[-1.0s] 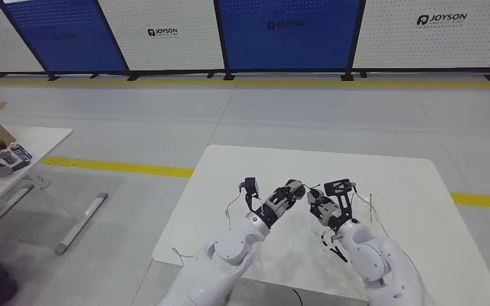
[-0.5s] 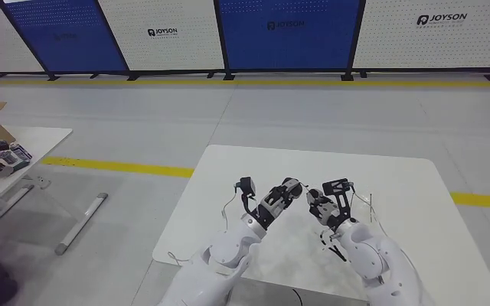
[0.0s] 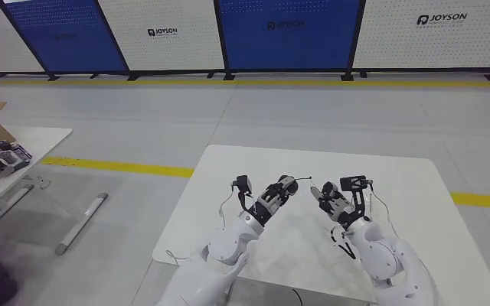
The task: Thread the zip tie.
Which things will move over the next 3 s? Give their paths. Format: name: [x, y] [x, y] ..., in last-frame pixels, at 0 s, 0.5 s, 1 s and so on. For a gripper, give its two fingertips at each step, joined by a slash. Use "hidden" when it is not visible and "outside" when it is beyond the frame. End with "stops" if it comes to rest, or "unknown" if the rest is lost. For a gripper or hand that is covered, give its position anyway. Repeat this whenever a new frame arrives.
black zip tie: [302, 181] [292, 181] [283, 181] [273, 178] stops
robot's left gripper: [293, 176]/[293, 175] [280, 176]/[280, 176] [276, 175]/[276, 174] [266, 172]/[266, 172] stops
robot's right gripper: [310, 188]/[322, 187] [346, 185]/[356, 189] [351, 182]/[357, 188] [415, 171]/[394, 188] stops

